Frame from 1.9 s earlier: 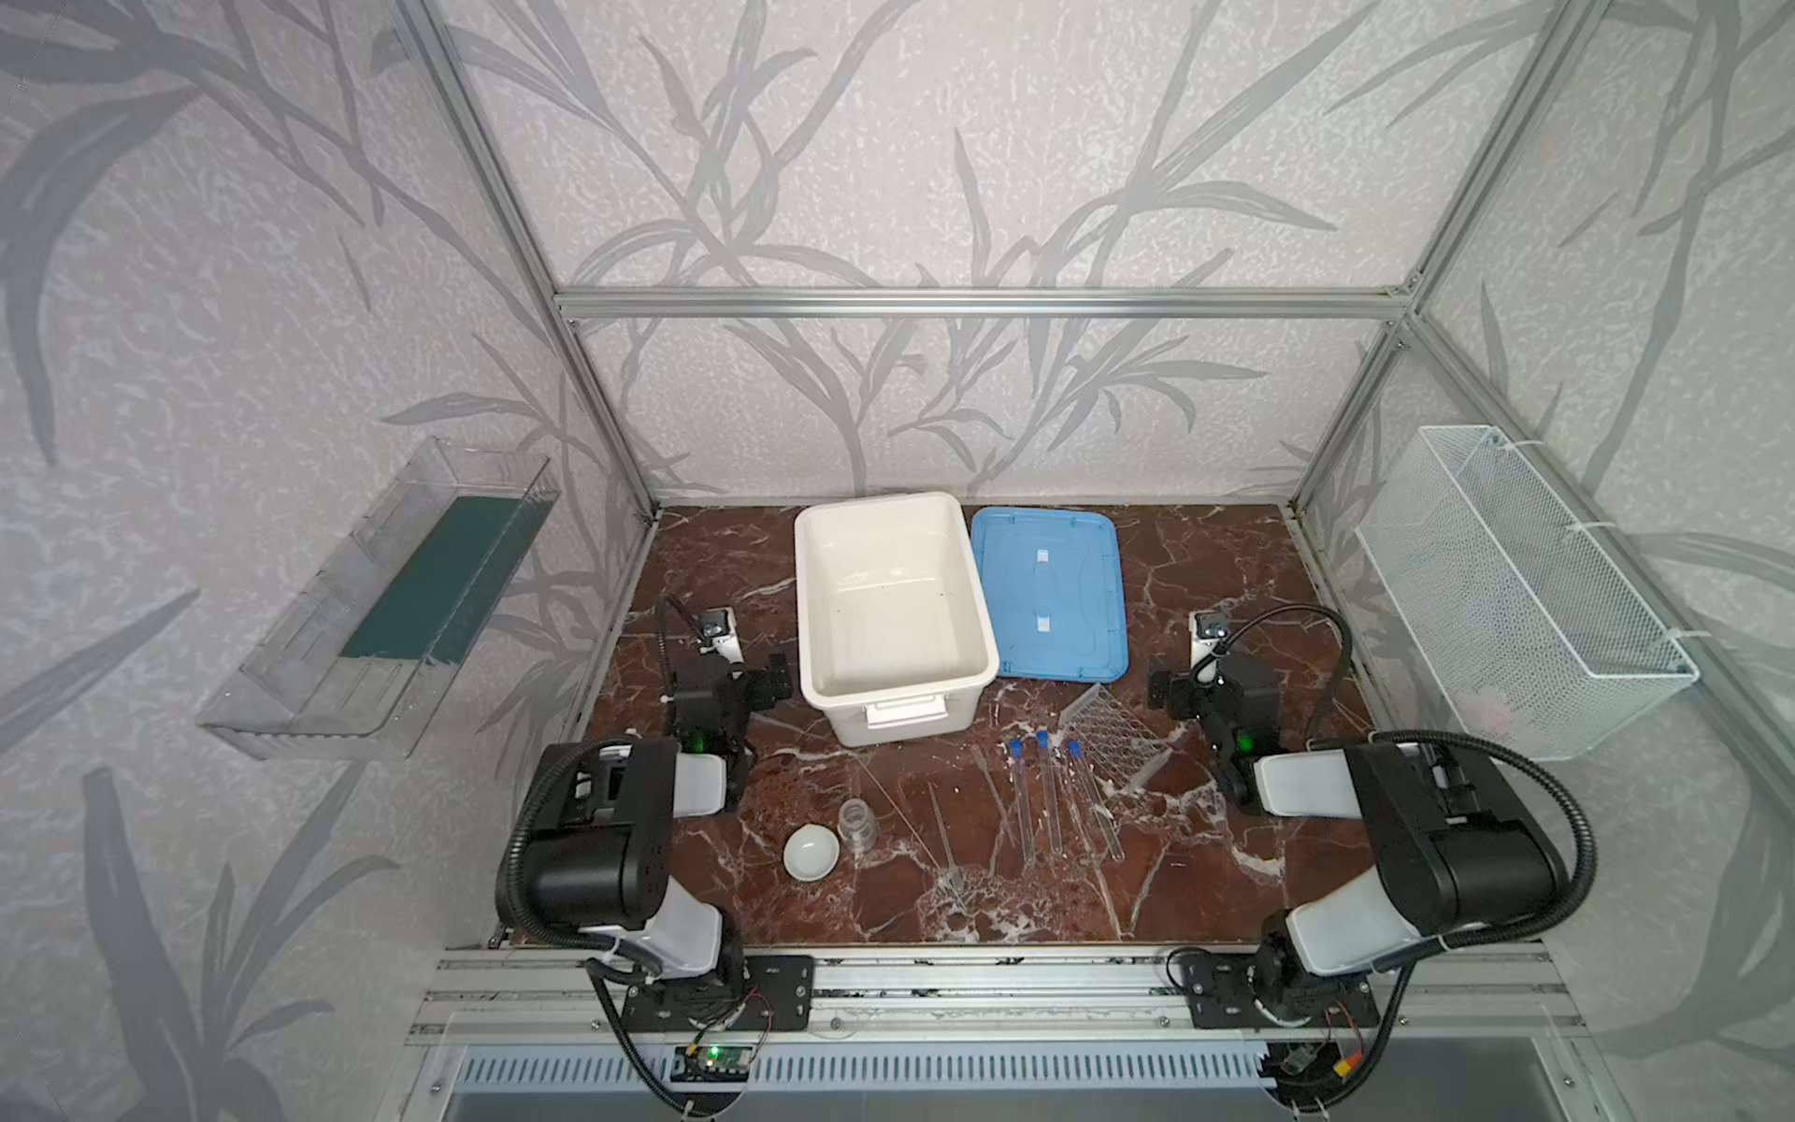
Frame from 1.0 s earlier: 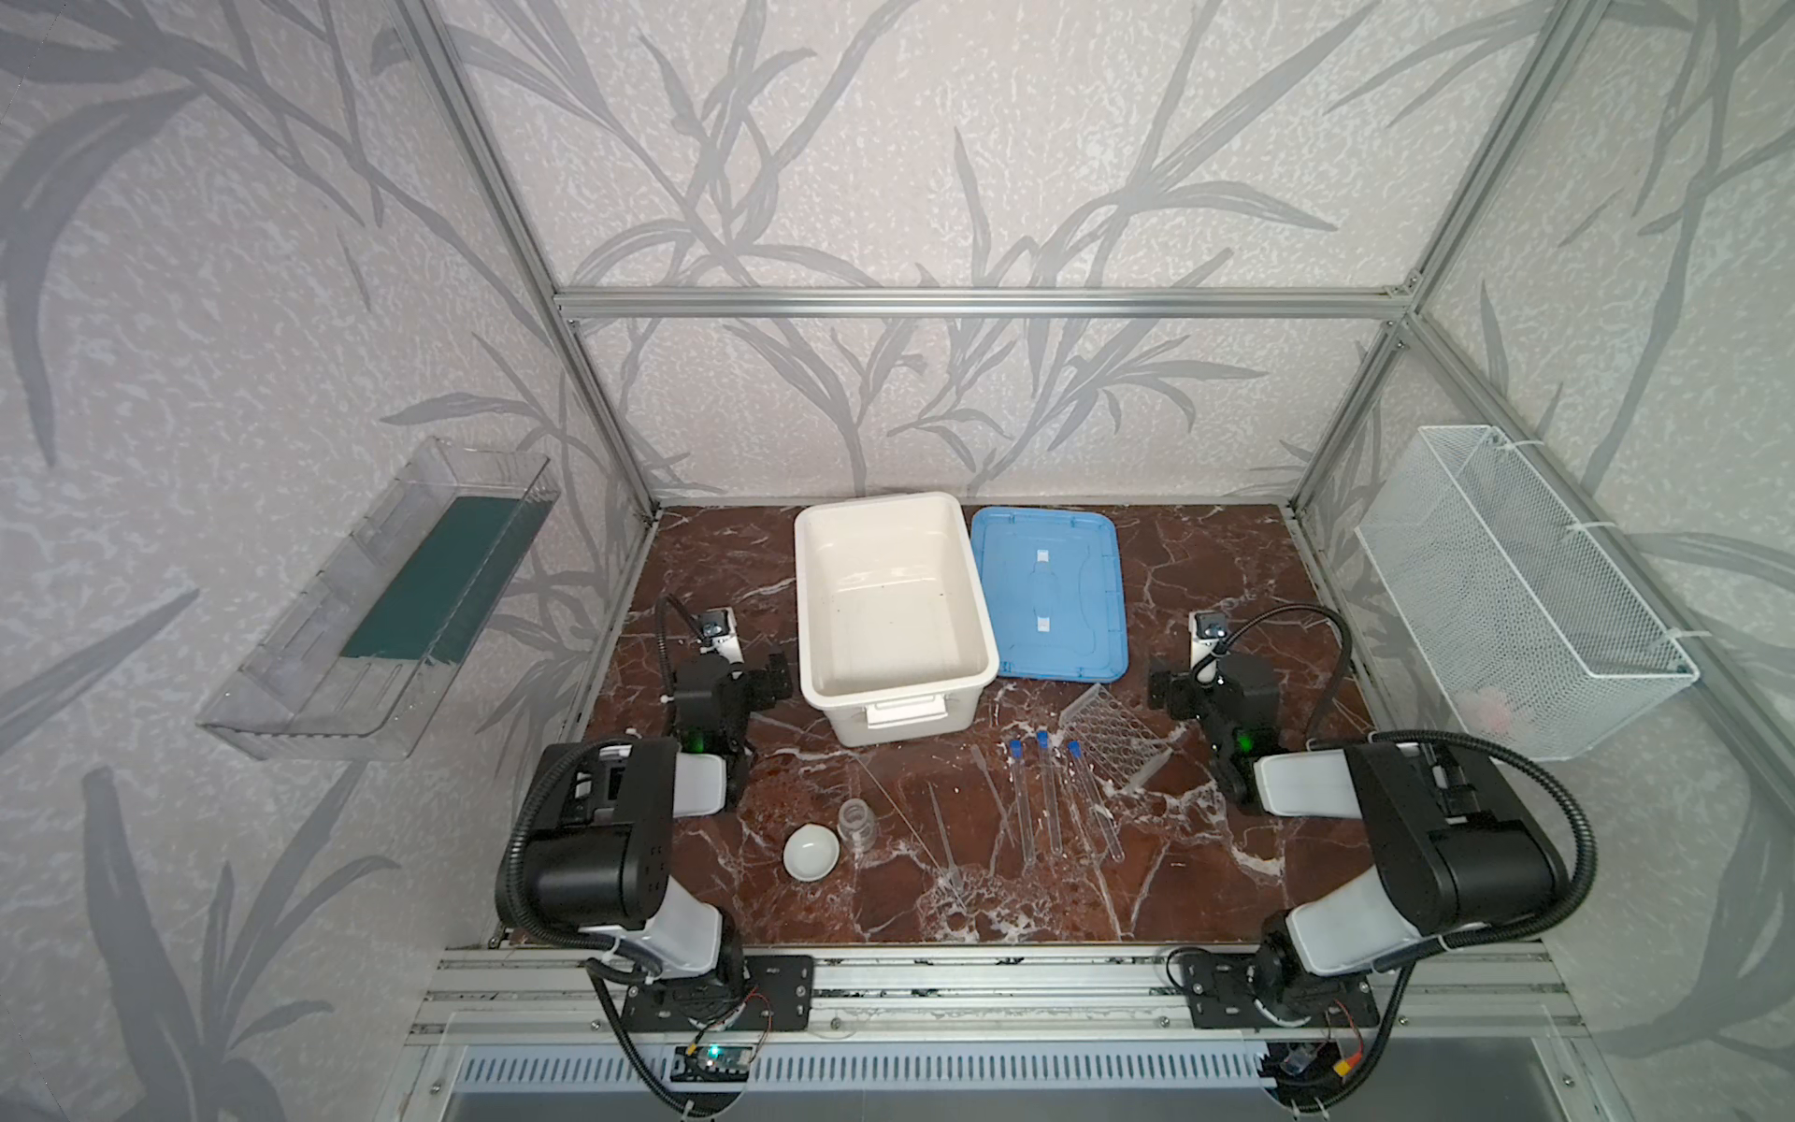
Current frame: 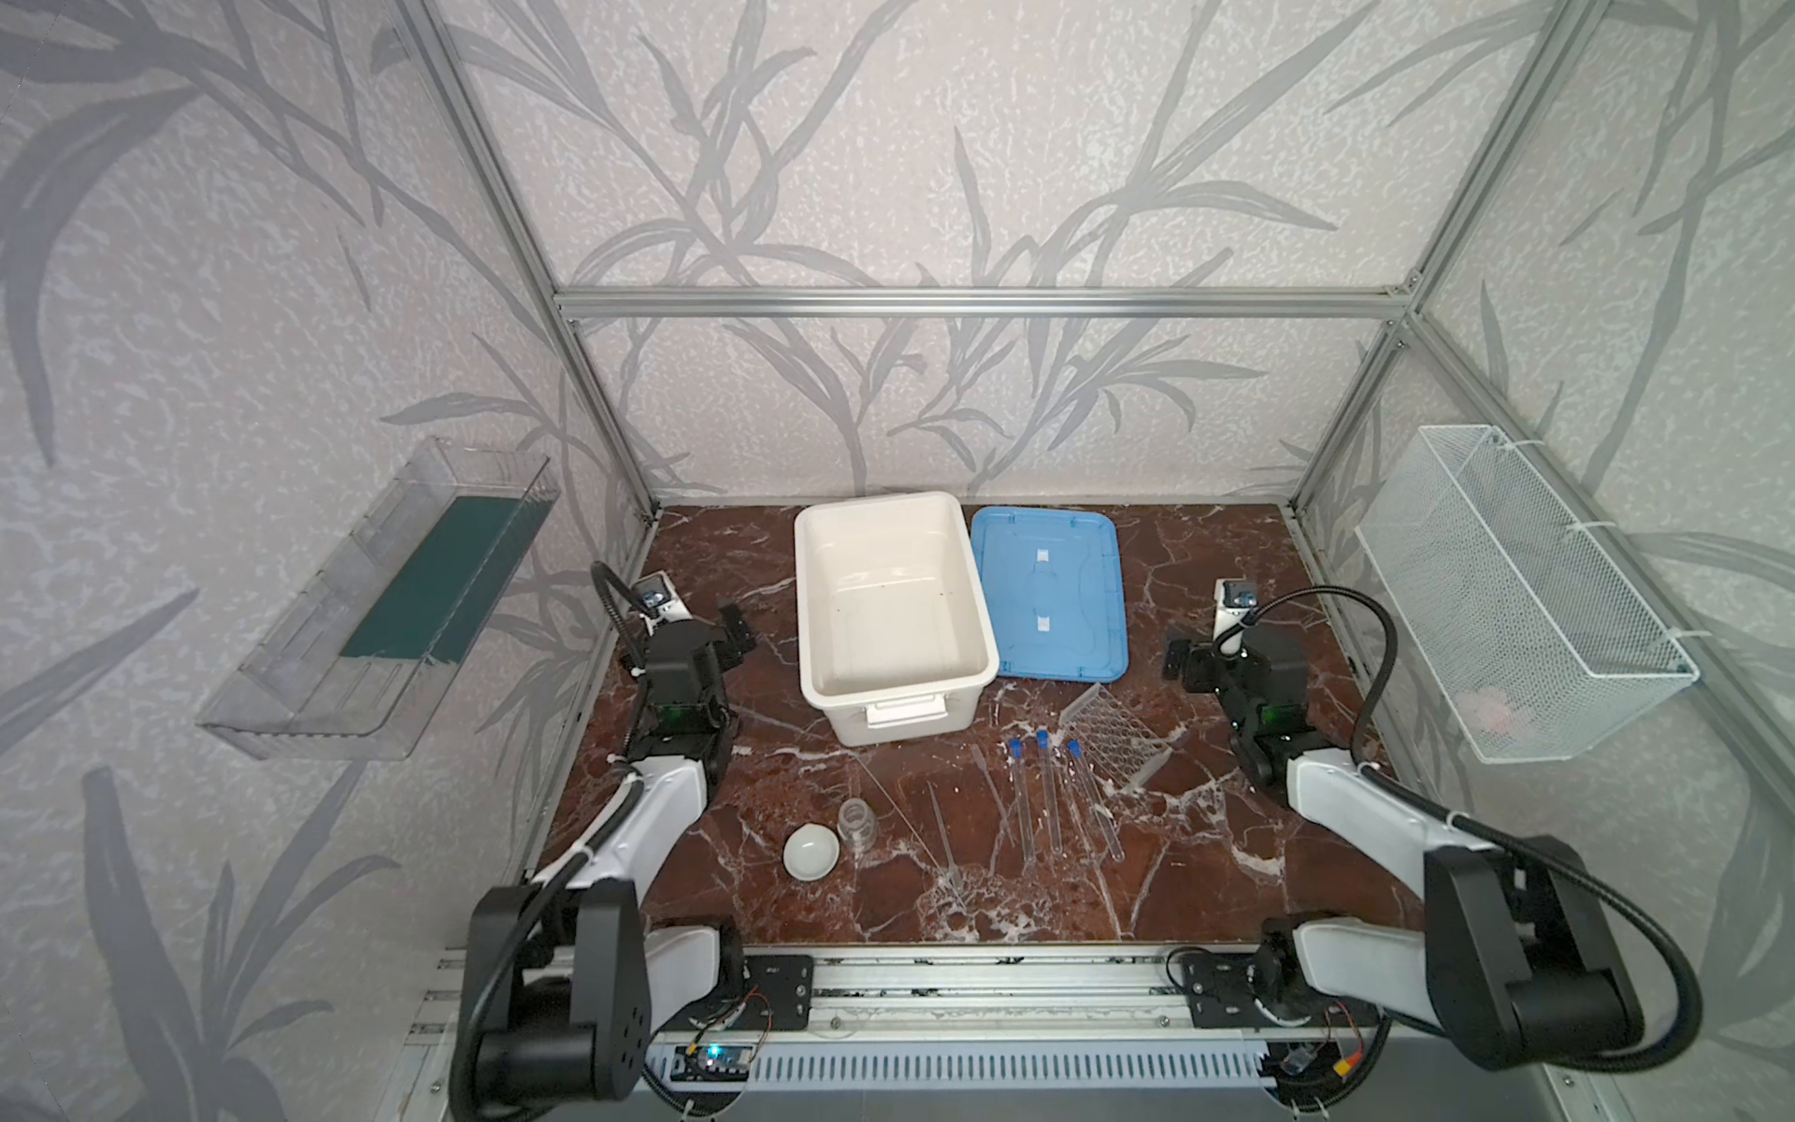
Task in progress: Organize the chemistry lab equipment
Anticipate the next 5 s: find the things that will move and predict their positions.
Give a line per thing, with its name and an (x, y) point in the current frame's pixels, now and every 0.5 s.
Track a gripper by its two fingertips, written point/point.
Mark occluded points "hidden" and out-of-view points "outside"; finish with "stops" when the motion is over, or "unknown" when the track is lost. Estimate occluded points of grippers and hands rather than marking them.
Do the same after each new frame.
robot's left gripper: (652, 628)/(721, 600) (707, 561)/(780, 538) (910, 648)/(979, 657) (997, 732)/(1053, 747) (1008, 782)/(1041, 791) (1022, 786)/(1045, 792) (1018, 793)/(1038, 799) (1018, 798)/(1036, 803) (1025, 812)/(1042, 816) (1034, 813)/(1044, 816) (1029, 795)/(1038, 798)
robot's right gripper: (1169, 627)/(1239, 626) (1148, 622)/(1208, 622) (1136, 652)/(1185, 653) (1117, 696)/(1157, 699) (1120, 706)/(1161, 710) stops

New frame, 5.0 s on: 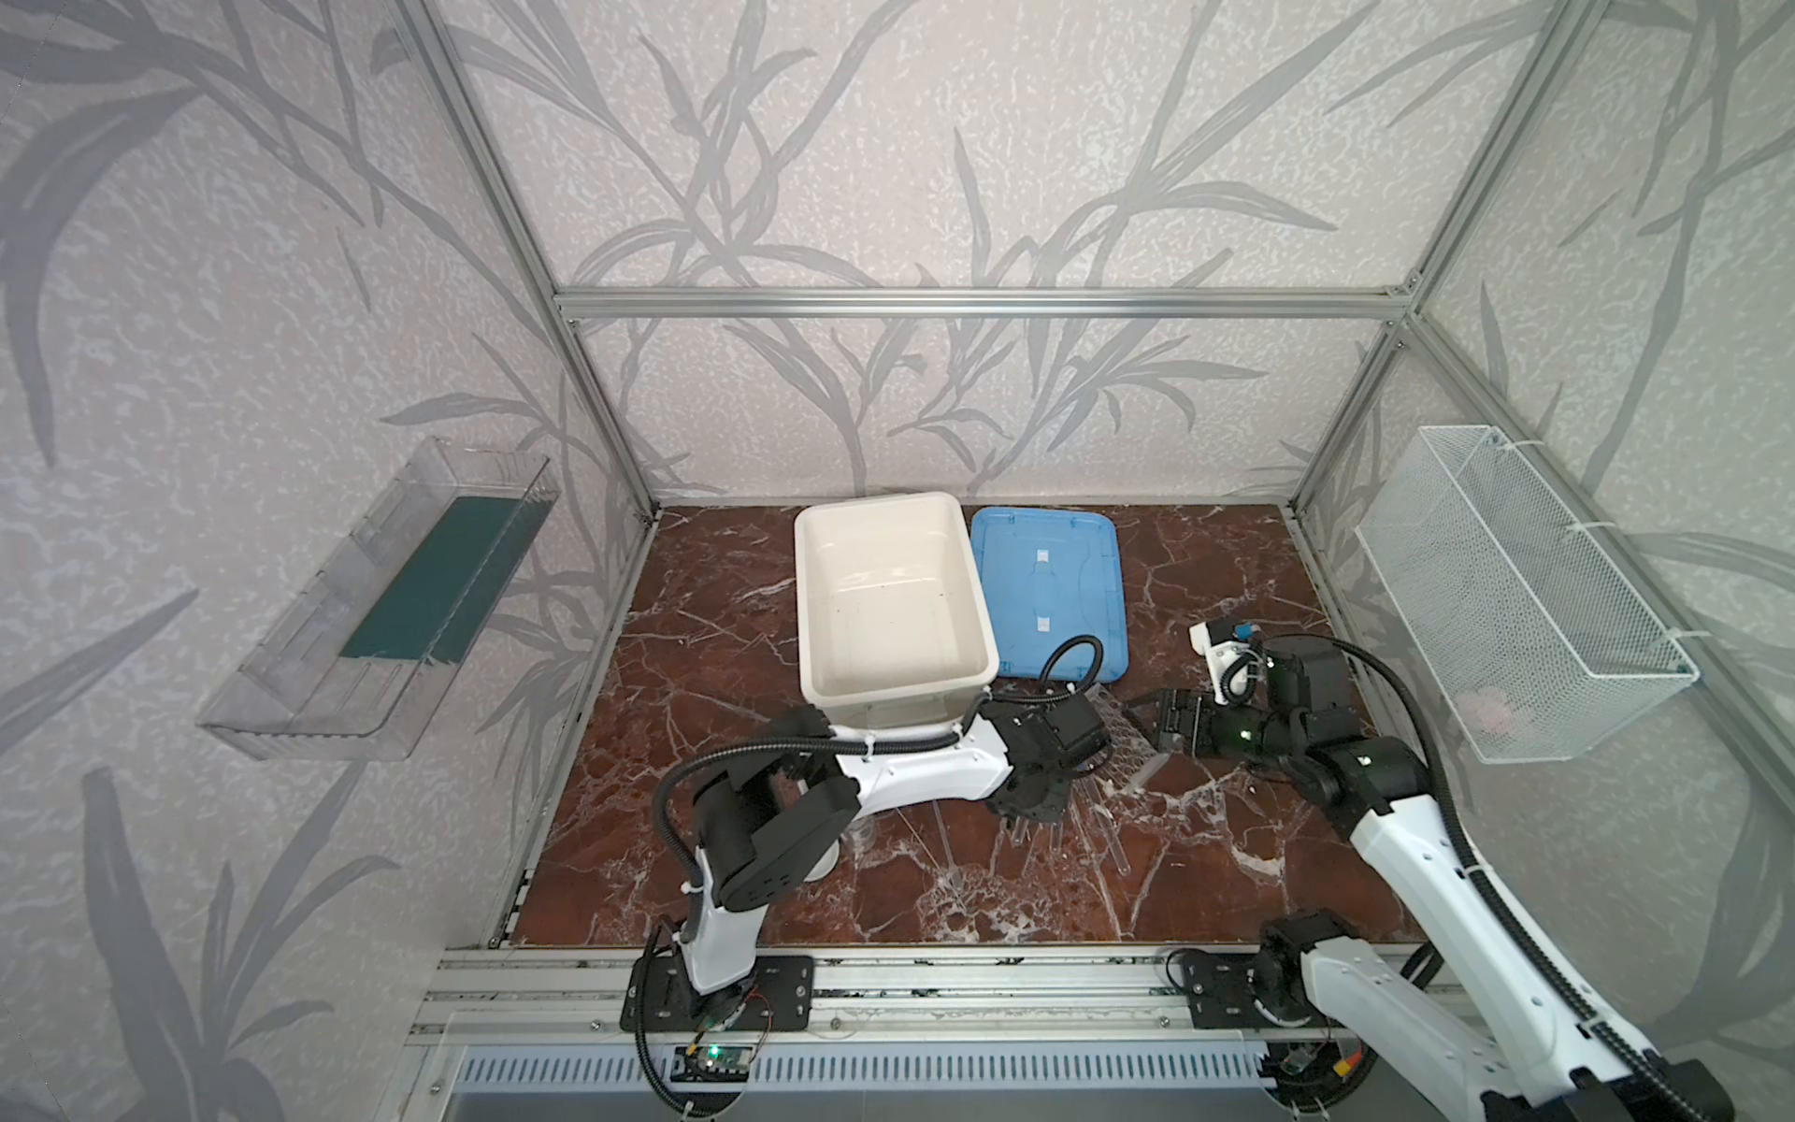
blue-capped test tube: (1024, 797) (1057, 738) (1060, 732) (1063, 732) (1064, 729) (1066, 726) (1119, 693) (1116, 687) (1110, 687) stops
robot's left gripper: (1029, 795)/(1038, 798) (1037, 763)/(1045, 767) (1054, 751)/(1063, 755) (1056, 754)/(1065, 758) (1053, 753)/(1068, 761) (1051, 740)/(1086, 757) (1060, 704)/(1127, 717) (1052, 705)/(1116, 709) (1043, 697)/(1108, 698) stops
robot's right gripper: (1123, 708)/(1169, 712) (1093, 696)/(1126, 704) (1054, 696)/(1076, 701) (1055, 700)/(1065, 702) (1056, 696)/(1064, 697) (1067, 691)/(1074, 691) (1135, 627)/(1145, 626) (1126, 609)/(1137, 607) (1114, 617)/(1123, 615) (1113, 629)/(1122, 627) (1094, 645)/(1121, 638)

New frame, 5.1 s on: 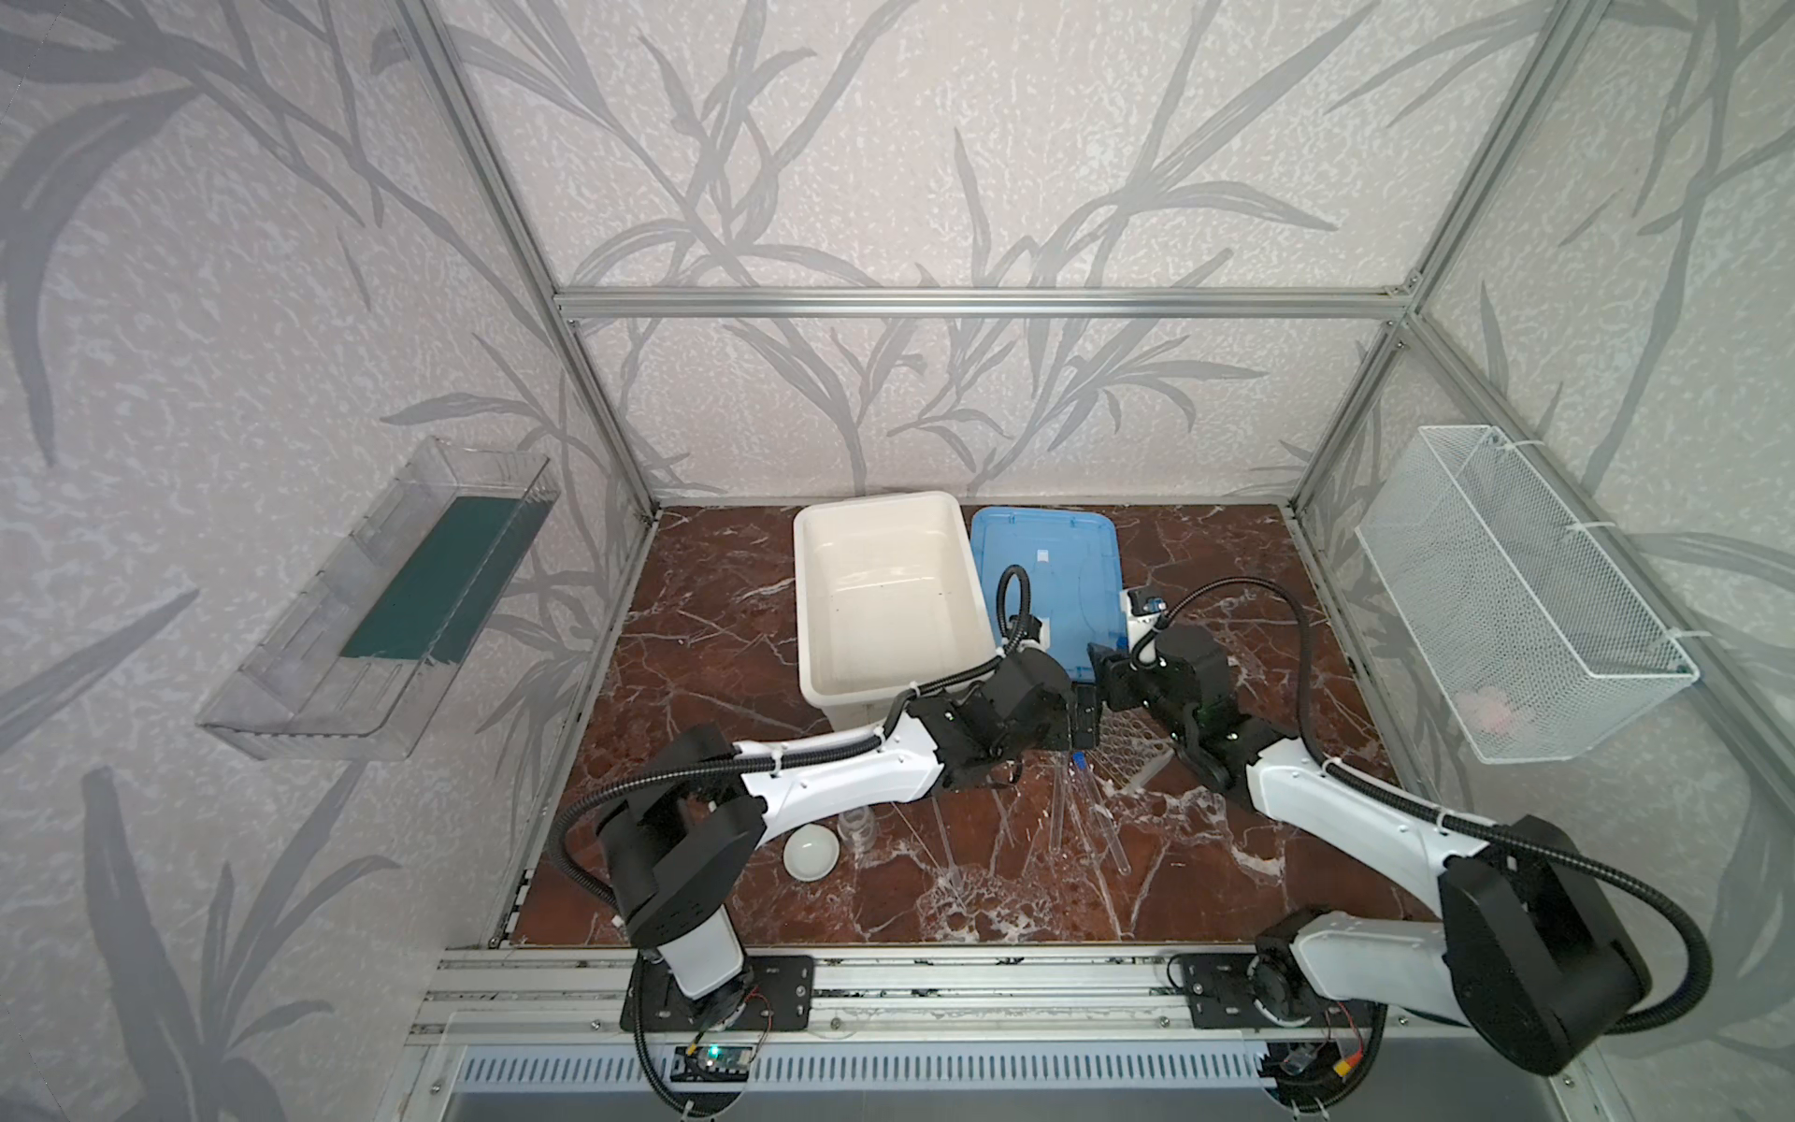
blue-capped test tube: (1052, 797) (1052, 797) (1052, 797) (1052, 797) (1052, 797) (1052, 797) (1052, 797) (1052, 797) (1052, 769) (1058, 753) (1066, 743)
robot's left gripper: (1033, 702)/(1100, 703) (1035, 729)/(1102, 742) (1032, 763)/(1091, 786) (1039, 792)/(1080, 812) (1036, 794)/(1066, 810) (1035, 800)/(1052, 809) (1033, 809)/(1047, 816) (1025, 809)/(1035, 814) (1034, 796)/(1042, 800) (1046, 789)/(1054, 793) (1059, 778)/(1066, 782)
robot's right gripper: (1091, 647)/(1131, 637) (1112, 644)/(1180, 636) (1131, 746)/(1192, 741) (1131, 778)/(1192, 781) (1139, 774)/(1199, 779) (1141, 774)/(1201, 779) (1138, 774)/(1199, 780) (1138, 773)/(1199, 778) (1137, 745)/(1190, 754) (1096, 720)/(1134, 727) (1058, 709)/(1079, 711)

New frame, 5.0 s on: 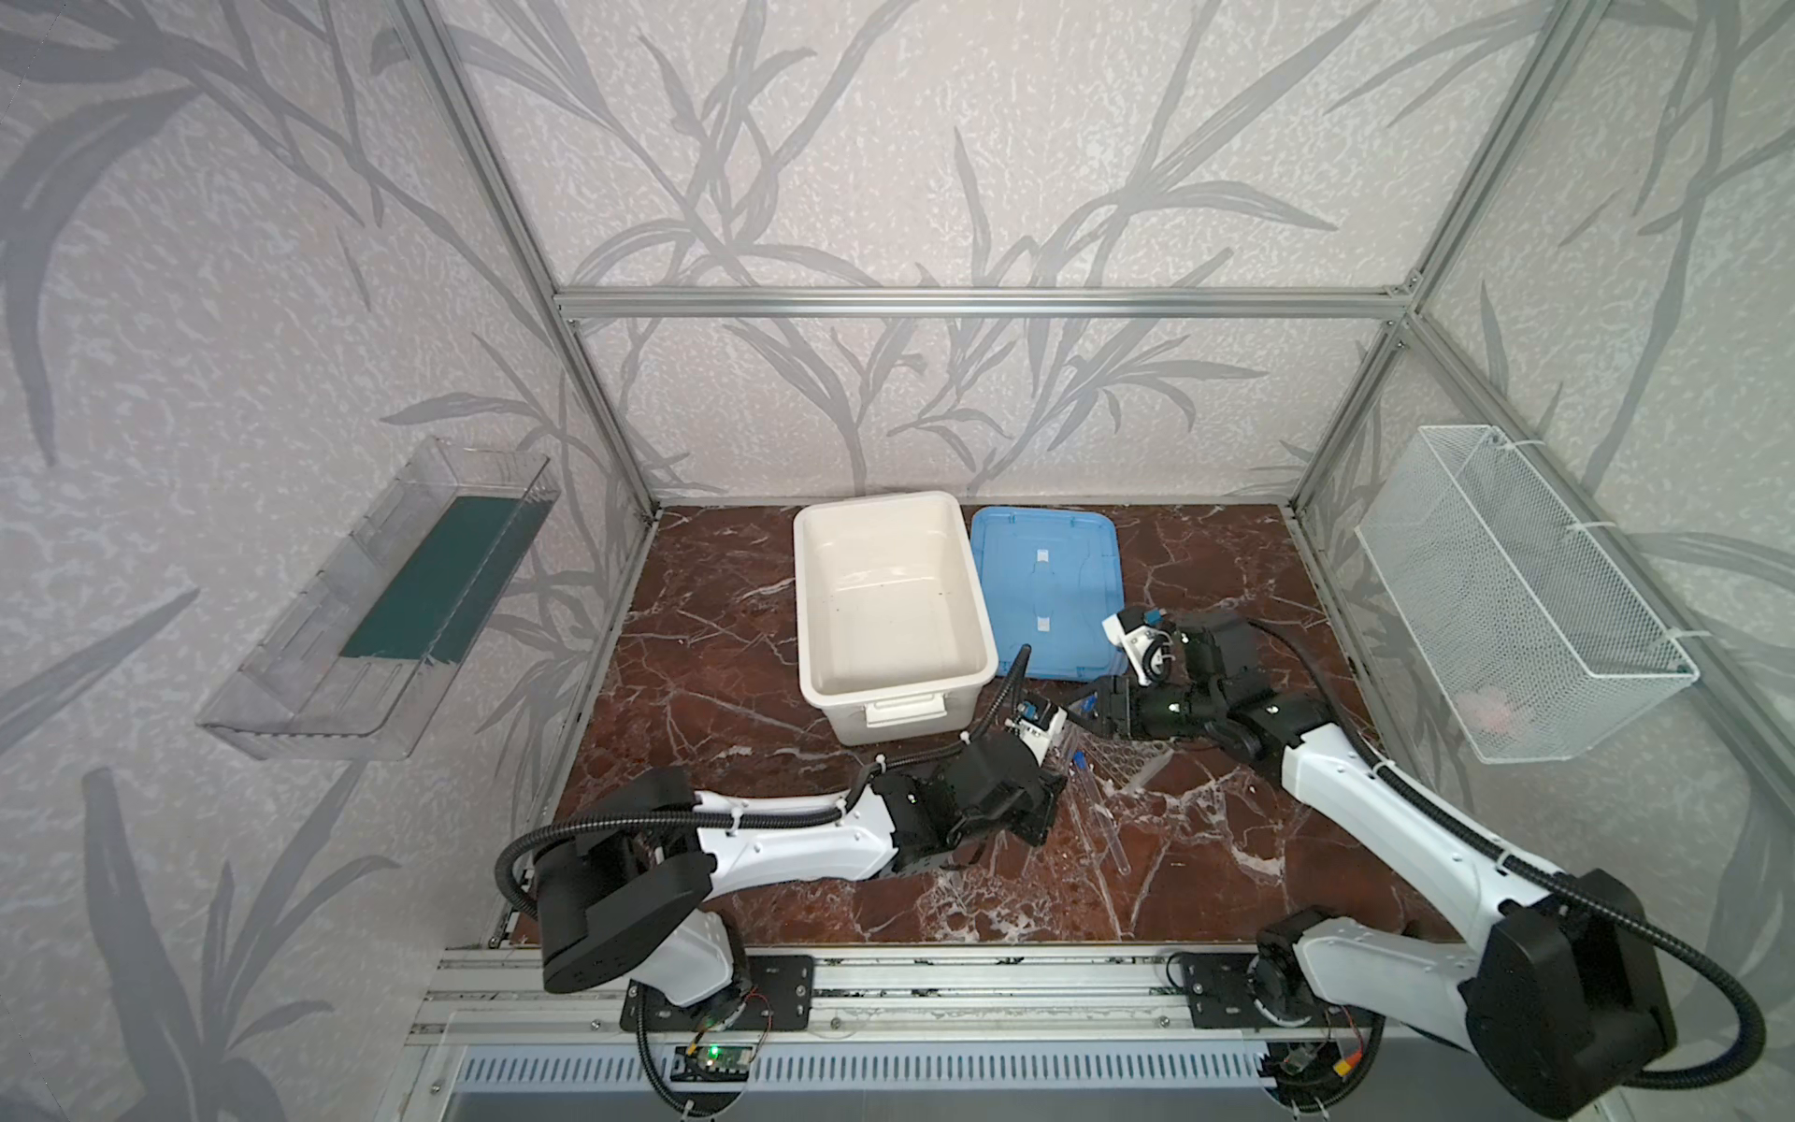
blue-capped test tube: (1066, 743) (1066, 743) (1066, 743) (1082, 735) (1123, 713) stops
robot's left gripper: (1059, 778)/(1066, 782) (1060, 777)/(1068, 781) (1061, 777)/(1069, 782) (1041, 759)/(1099, 794) (1085, 737)/(1147, 769) (1087, 728)/(1148, 749) (1080, 735)/(1142, 754) (1079, 734)/(1141, 754) (1078, 733)/(1141, 752) (1077, 732)/(1140, 750) (1057, 742)/(1121, 765)
robot's right gripper: (1058, 709)/(1079, 711) (1064, 703)/(1073, 704) (1068, 703)/(1074, 704) (1078, 696)/(1084, 696) (1144, 657)/(1153, 656) (1147, 638)/(1157, 636) (1141, 638)/(1151, 637) (1141, 638)/(1151, 637) (1144, 645)/(1154, 644) (1135, 655)/(1151, 652) (1144, 655)/(1213, 656)

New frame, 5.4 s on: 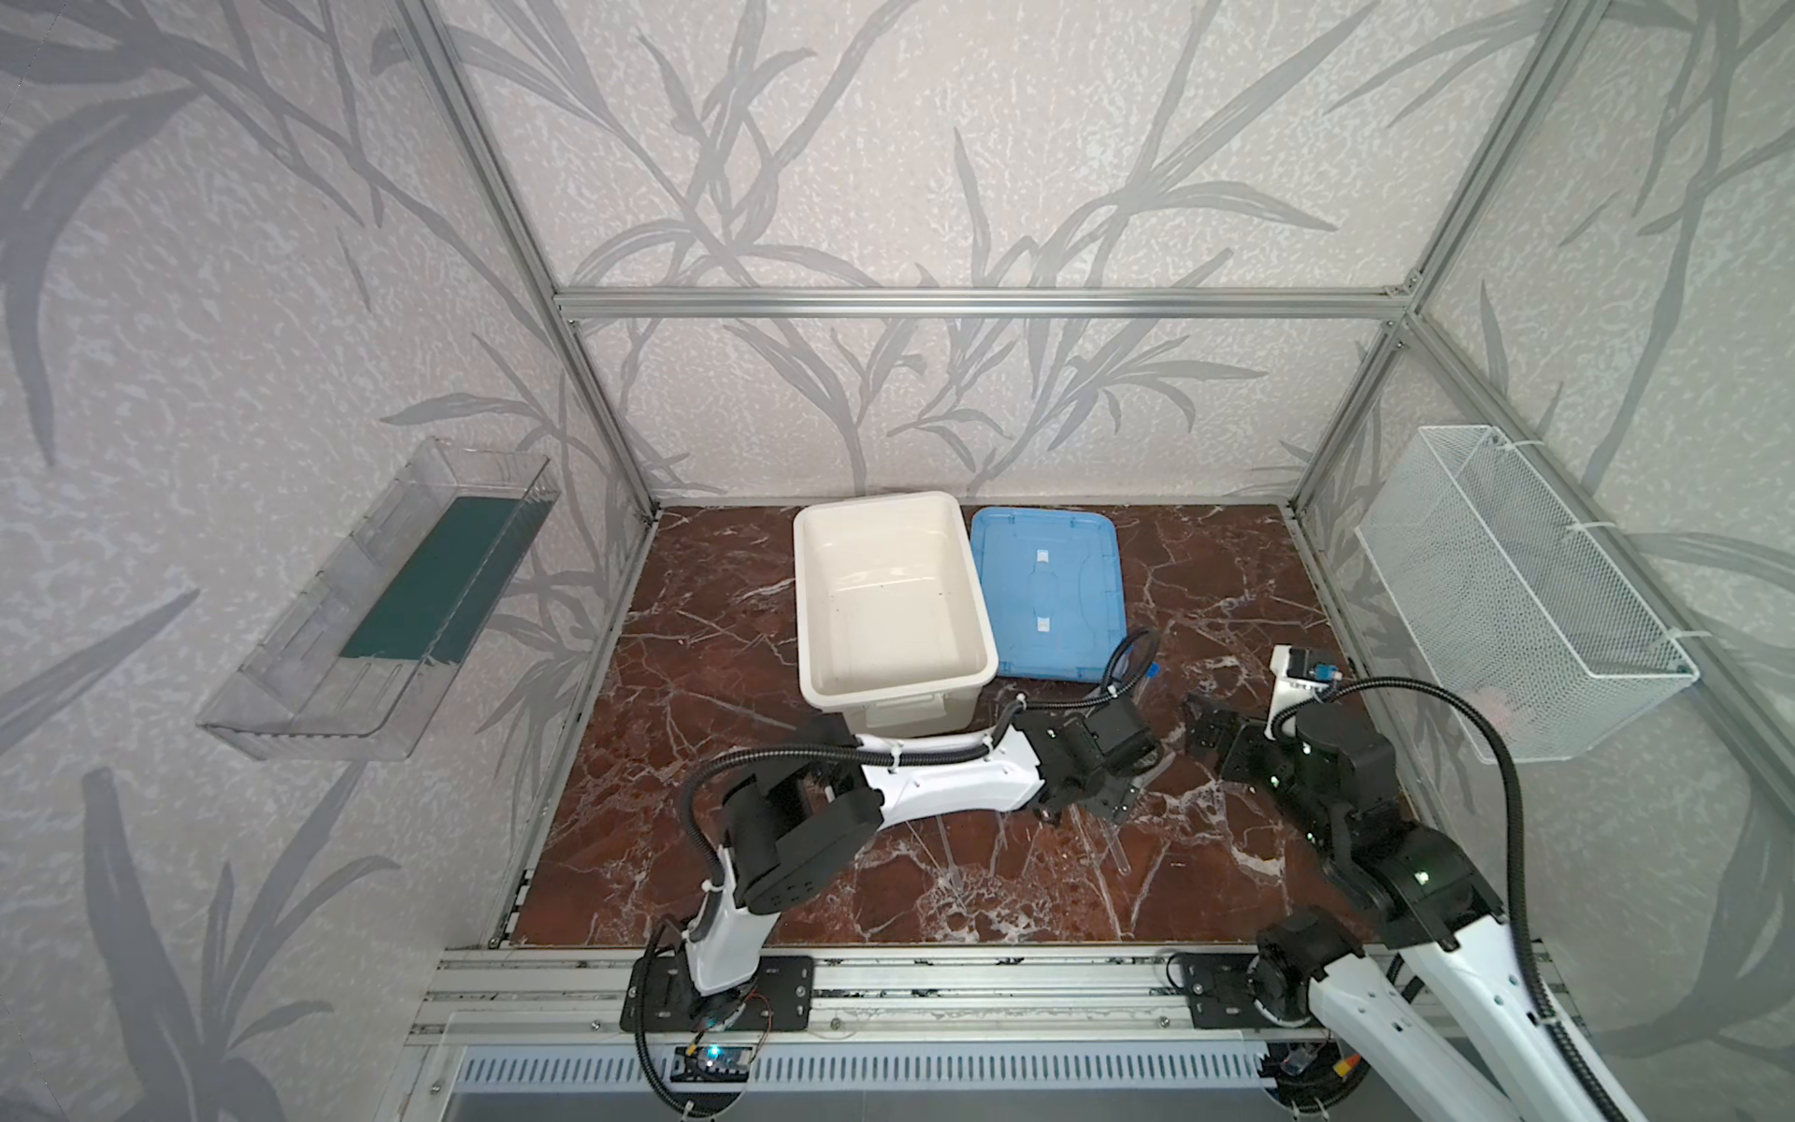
blue-capped test tube: (1085, 811) (1085, 811) (1085, 811) (1078, 816) (1072, 815) (1068, 814) (1066, 800) (1071, 784) (1076, 776) stops
robot's left gripper: (1072, 762)/(1127, 790) (1077, 777)/(1118, 800) (1052, 795)/(1078, 811) (1037, 828)/(1060, 843) (1040, 840)/(1049, 846) (1035, 840)/(1044, 846) (1040, 836)/(1046, 840) (1050, 824)/(1056, 829) (1059, 813)/(1066, 818) stops
robot's right gripper: (1186, 697)/(1258, 708) (1201, 714)/(1274, 727) (1200, 719)/(1274, 732) (1190, 720)/(1262, 731) (1154, 723)/(1218, 725) (1149, 730)/(1213, 731) (1129, 734)/(1187, 734) (1093, 727)/(1135, 733) (1083, 725)/(1099, 730) stops

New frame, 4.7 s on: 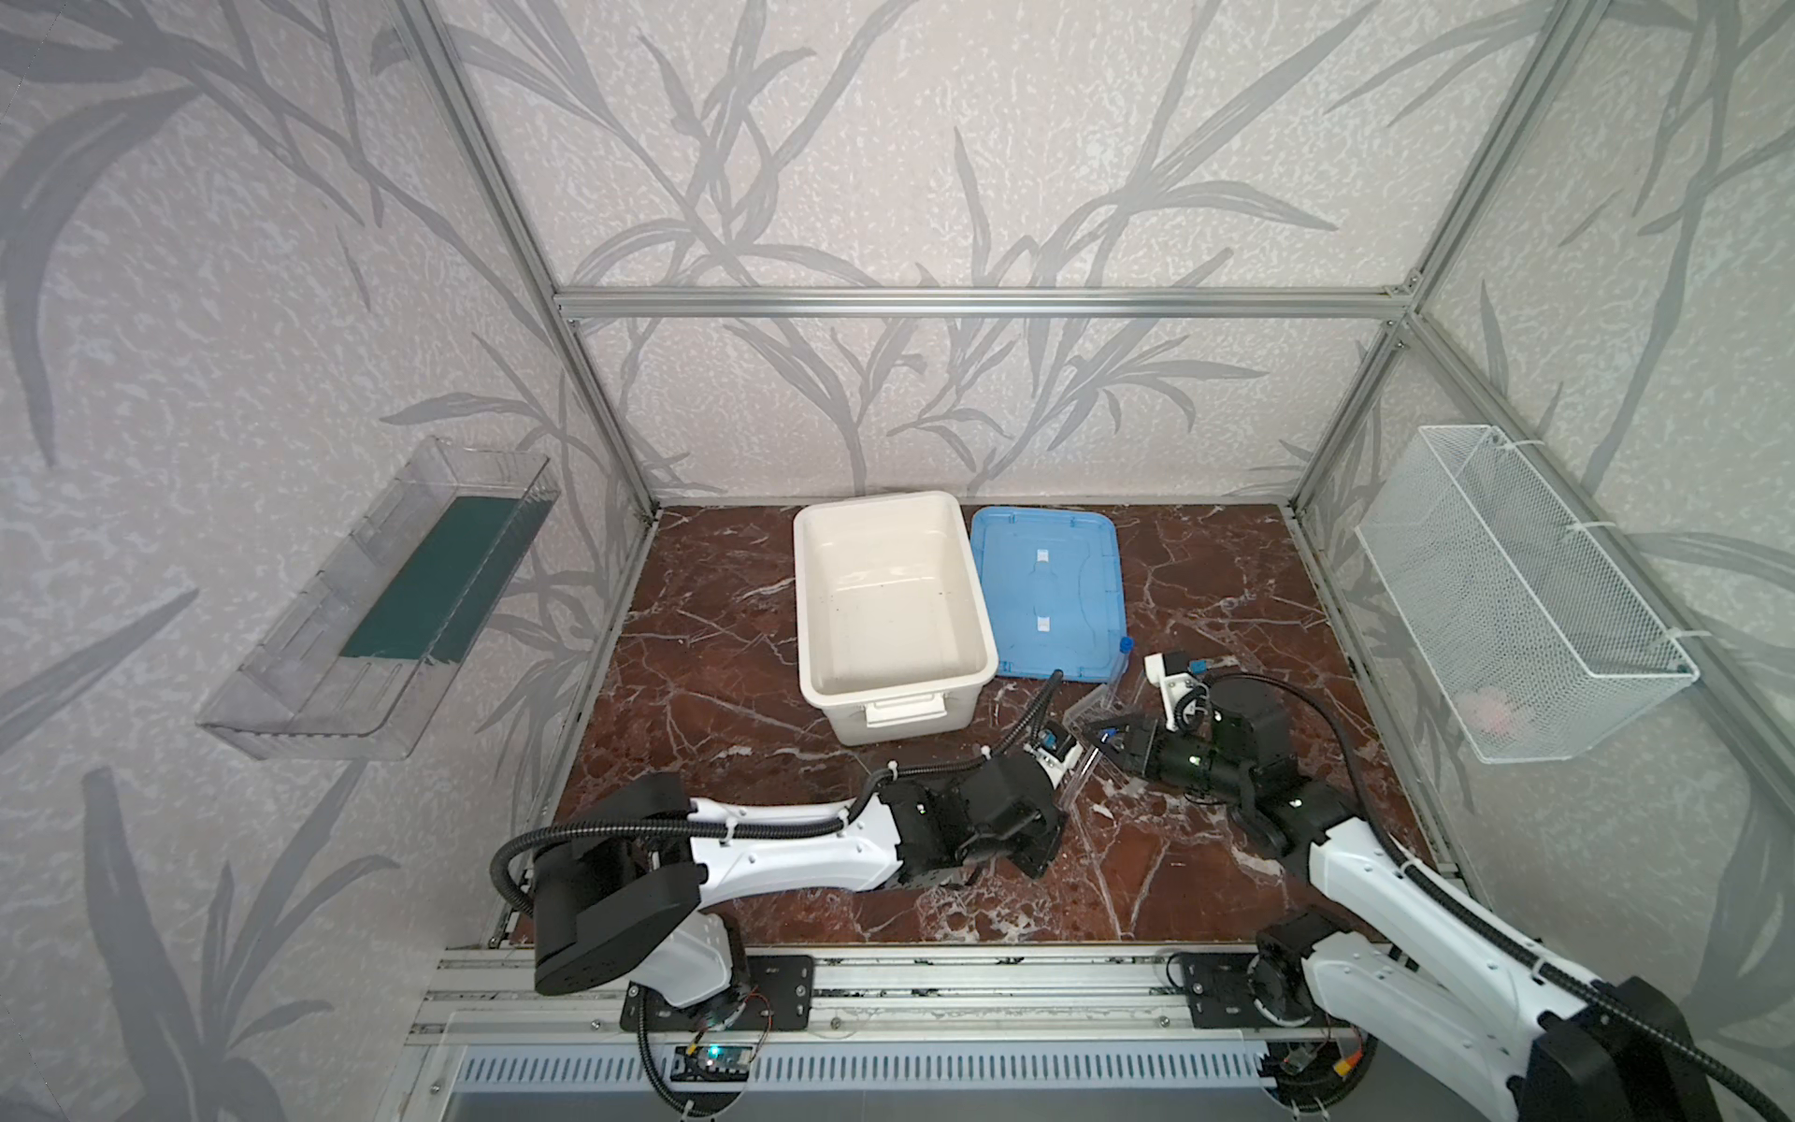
blue-capped test tube: (1080, 774) (1097, 771) (1148, 740) (1160, 722) (1157, 722) stops
robot's left gripper: (1060, 814)/(1068, 820) (1043, 785)/(1102, 829) (1095, 750)/(1158, 793) (1087, 734)/(1154, 769) (1086, 738)/(1153, 772) (1087, 743)/(1153, 777) (1084, 746)/(1150, 780) (1084, 746)/(1149, 781) (1095, 693)/(1163, 733) (935, 588)/(1005, 600) (780, 584)/(849, 564)
robot's right gripper: (1085, 730)/(1090, 733) (1104, 723)/(1110, 724) (1174, 676)/(1184, 675) (1176, 658)/(1187, 657) (1172, 660)/(1183, 659) (1165, 665)/(1176, 664) (1162, 673)/(1182, 672) (1165, 665)/(1233, 667) (1176, 630)/(1249, 632) (1084, 643)/(1146, 617) (969, 656)/(1028, 621)

